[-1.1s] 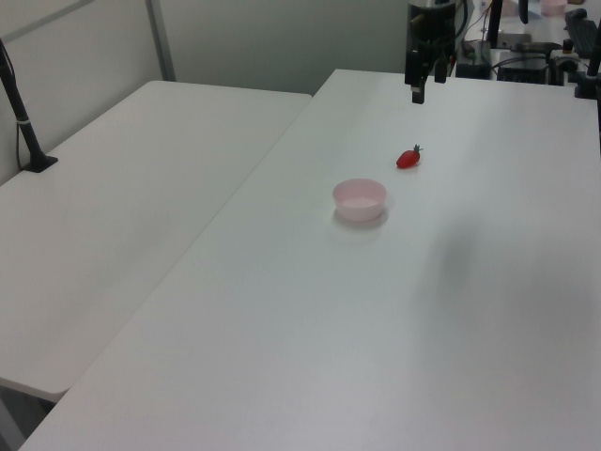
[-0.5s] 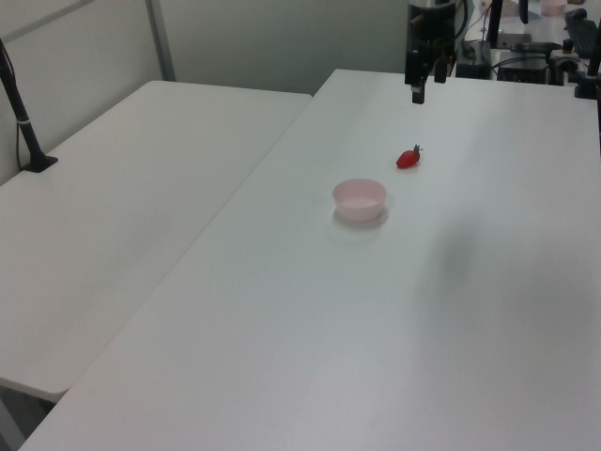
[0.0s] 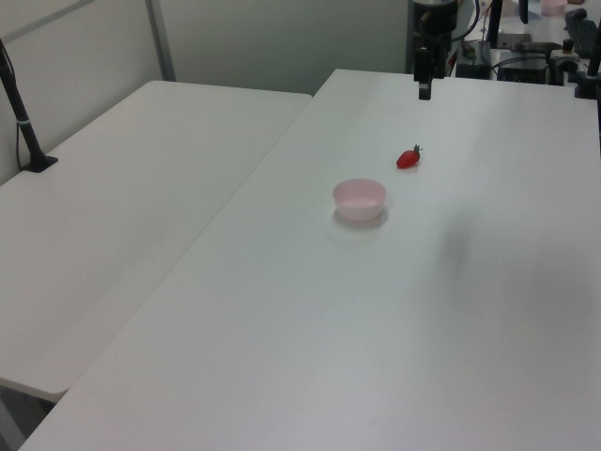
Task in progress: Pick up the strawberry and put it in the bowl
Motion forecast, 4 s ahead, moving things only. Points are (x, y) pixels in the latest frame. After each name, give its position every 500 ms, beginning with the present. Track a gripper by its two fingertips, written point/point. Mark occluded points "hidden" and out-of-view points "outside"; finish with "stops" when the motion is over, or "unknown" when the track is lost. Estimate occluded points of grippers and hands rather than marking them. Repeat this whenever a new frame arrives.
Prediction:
red strawberry: (408, 158) (408, 158) (408, 158) (407, 157) (407, 159) (401, 152) (389, 159) (376, 178) (364, 193)
gripper: (438, 78)/(425, 98) (427, 84)/(427, 102) (407, 120)/(413, 139) (405, 145)/(413, 160) (405, 154)/(410, 164) (402, 147)/(406, 156) (379, 154)/(378, 164) (371, 174)/(368, 185) (368, 183)/(363, 196)

